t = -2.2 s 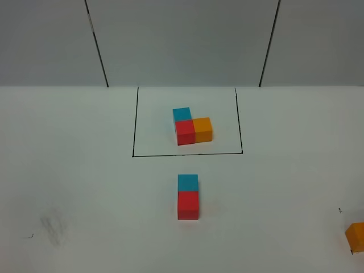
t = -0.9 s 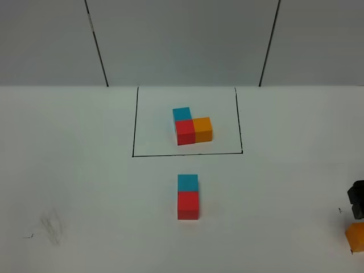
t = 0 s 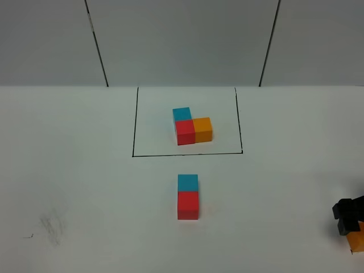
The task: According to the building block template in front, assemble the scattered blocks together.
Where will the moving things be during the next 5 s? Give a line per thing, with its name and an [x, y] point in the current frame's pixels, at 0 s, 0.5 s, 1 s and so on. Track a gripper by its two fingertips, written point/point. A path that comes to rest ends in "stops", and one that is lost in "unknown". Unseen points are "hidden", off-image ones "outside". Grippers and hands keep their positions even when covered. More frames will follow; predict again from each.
orange block: [358, 237] [358, 237] [357, 235] [333, 203] [299, 187] [257, 183] [226, 186] [221, 199] [222, 204] [214, 204] [212, 203]
black robot gripper: [343, 234]/[363, 219] [338, 247]/[363, 228] [351, 246]/[363, 229] [330, 214]/[338, 196] [299, 199]/[303, 180] [260, 195]/[260, 175] [229, 198]/[227, 177] [223, 211]/[222, 191] [223, 216]/[222, 196] [216, 216]/[214, 196] [214, 214]/[212, 195]

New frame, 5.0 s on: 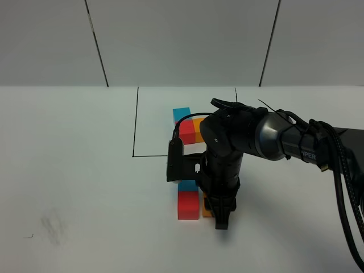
orange block: [213, 203] [209, 203] [208, 205] [207, 207] [206, 208] [206, 207] [206, 207] [207, 207] [209, 210] stops
black robot gripper: [214, 214]/[213, 195] [212, 214]/[209, 195] [210, 216]/[208, 196] [209, 219]/[207, 199] [206, 219]/[207, 199] [207, 219]/[207, 199] [208, 218]/[207, 198] [208, 219]/[207, 198] [220, 213]/[219, 189] [283, 167]/[276, 144] [346, 121]/[334, 98]

